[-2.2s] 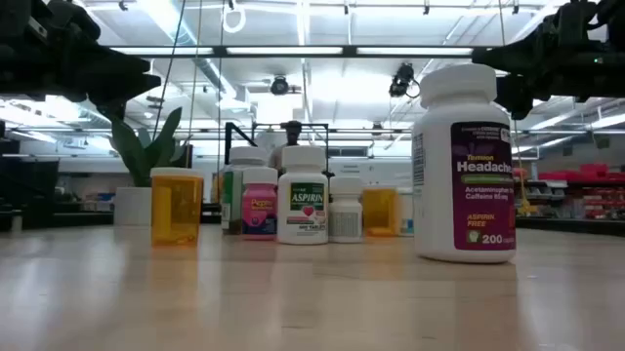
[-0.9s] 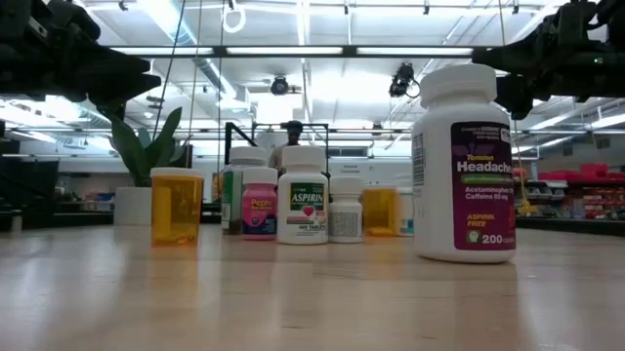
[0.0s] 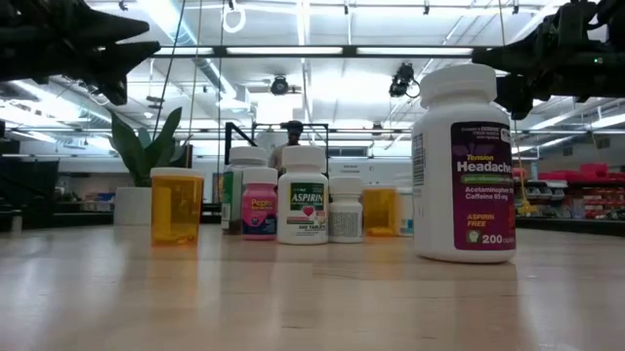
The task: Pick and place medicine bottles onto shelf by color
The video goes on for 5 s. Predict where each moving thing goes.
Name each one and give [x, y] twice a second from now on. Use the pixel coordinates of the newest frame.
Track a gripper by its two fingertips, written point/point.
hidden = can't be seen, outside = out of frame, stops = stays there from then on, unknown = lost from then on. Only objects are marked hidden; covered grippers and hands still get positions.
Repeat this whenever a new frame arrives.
robot's left gripper: [160, 48]/[149, 31] [171, 61]/[163, 49] [180, 71]/[172, 59] [203, 68]/[196, 54] [227, 74]/[223, 64] [252, 110]/[246, 101] [259, 142]/[251, 134] [260, 151]/[248, 145] [255, 169]/[241, 165] [252, 183]/[235, 181] [251, 184]/[237, 182]

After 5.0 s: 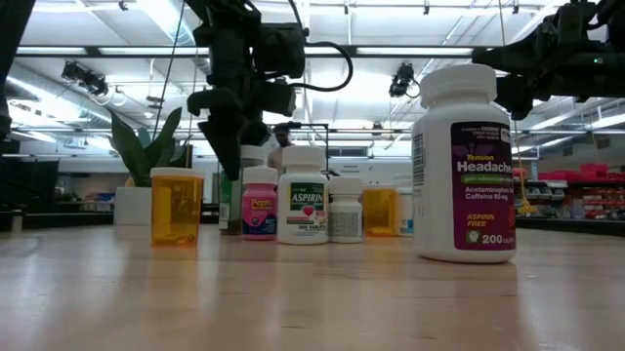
green-labelled white-capped bottle: [243, 190] [253, 167] [280, 130] [289, 136] [286, 157] [281, 167] [279, 177] stops
robot's left gripper: [251, 184]/[237, 182] [259, 159]/[246, 154] [283, 123]/[277, 121] [297, 127]/[295, 129] [281, 147]/[280, 148] [281, 160]/[281, 161] [280, 163]/[279, 164] [279, 163]/[278, 164] [278, 158]/[276, 162] [295, 126]/[295, 129] [313, 96]/[313, 90]

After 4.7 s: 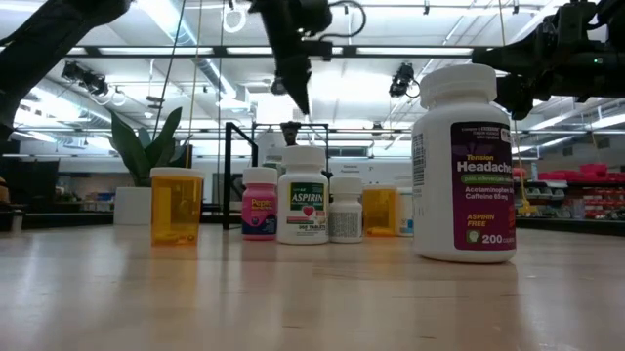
robot's left gripper: [309, 112]/[310, 113] [311, 75]/[309, 65] [267, 58]/[261, 48] [220, 27]/[204, 9] [171, 42]/[148, 24] [52, 25]/outside [97, 33]/[36, 11] outside outside outside outside

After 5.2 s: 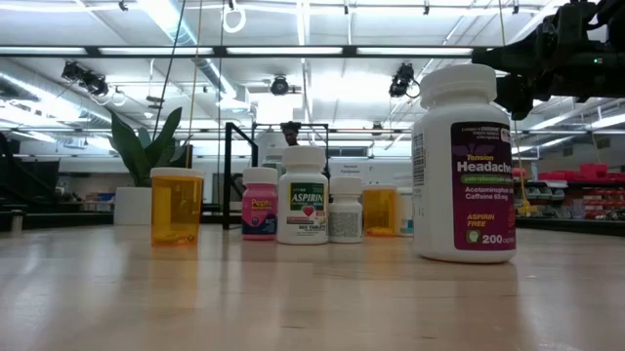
yellow fish oil bottle: hidden hidden hidden hidden [69, 114] [164, 89] [241, 83] [267, 144] [270, 154] [273, 165] [275, 169]
robot's left gripper: outside outside outside outside [116, 108]/[28, 86] [182, 89]/[147, 68] [252, 73]/[244, 56] [269, 134]/[266, 130] [271, 146]/[270, 147] [276, 156]/[276, 157] [281, 158]/[280, 160]

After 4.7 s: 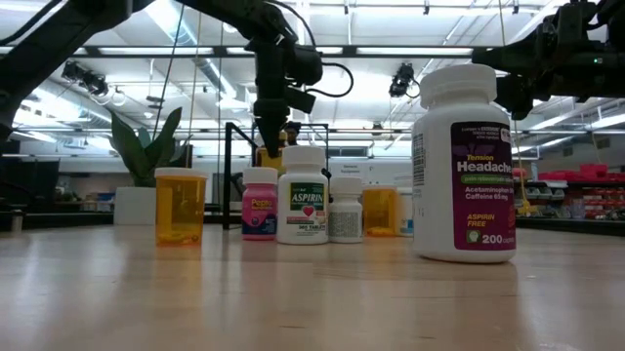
robot's left gripper: [276, 158]/[275, 159] [281, 158]/[280, 160] [278, 159]/[277, 160] [278, 157]/[275, 158] [277, 157]/[273, 158] [280, 156]/[274, 156] [281, 153]/[274, 153] [280, 134]/[275, 133] [298, 105]/[307, 107] [286, 126]/[301, 129] [282, 140]/[291, 146]

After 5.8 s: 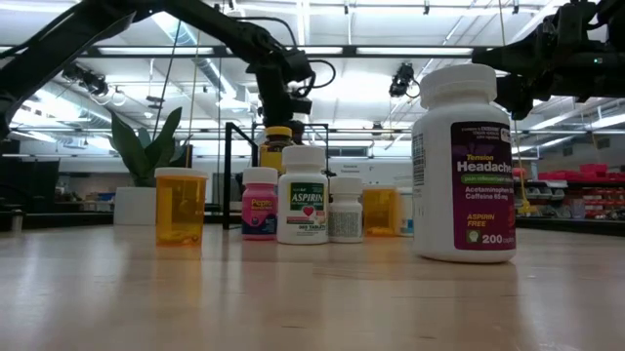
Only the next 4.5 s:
robot's left gripper: [284, 147]/[290, 153] [285, 153]/[289, 159] [286, 155]/[289, 161] [285, 143]/[288, 150] [303, 138]/[308, 141] [311, 149]/[315, 151] [304, 159]/[308, 161] [327, 127]/[331, 129] [342, 91]/[342, 91] [347, 82]/[347, 82]

